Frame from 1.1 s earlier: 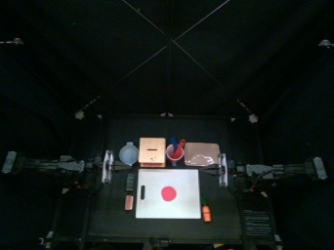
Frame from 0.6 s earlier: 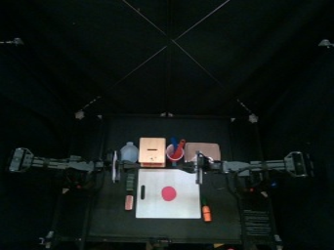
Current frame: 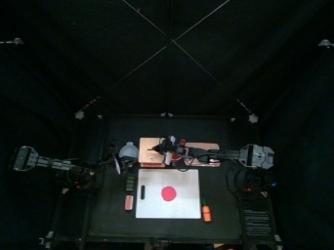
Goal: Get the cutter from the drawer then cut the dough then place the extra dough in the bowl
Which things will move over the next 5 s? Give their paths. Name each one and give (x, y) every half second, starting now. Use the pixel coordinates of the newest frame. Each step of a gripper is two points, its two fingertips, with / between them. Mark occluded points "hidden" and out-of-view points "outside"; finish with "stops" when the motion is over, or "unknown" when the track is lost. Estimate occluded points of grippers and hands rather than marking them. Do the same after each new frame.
wooden drawer with red front: (152, 156) (152, 156) (152, 156) (152, 156) (152, 156) (152, 156) (152, 156) (152, 157) (152, 158) (152, 161) (152, 163)
left gripper: (135, 160)/(135, 160) (144, 162)/(144, 162) (147, 163)/(149, 166) (148, 165)/(153, 167) (149, 165)/(154, 168) (150, 166)/(154, 167) (151, 166)/(153, 167) (152, 167)/(153, 168) (152, 168)/(154, 169) (152, 171)/(154, 172) (152, 173)/(154, 174)

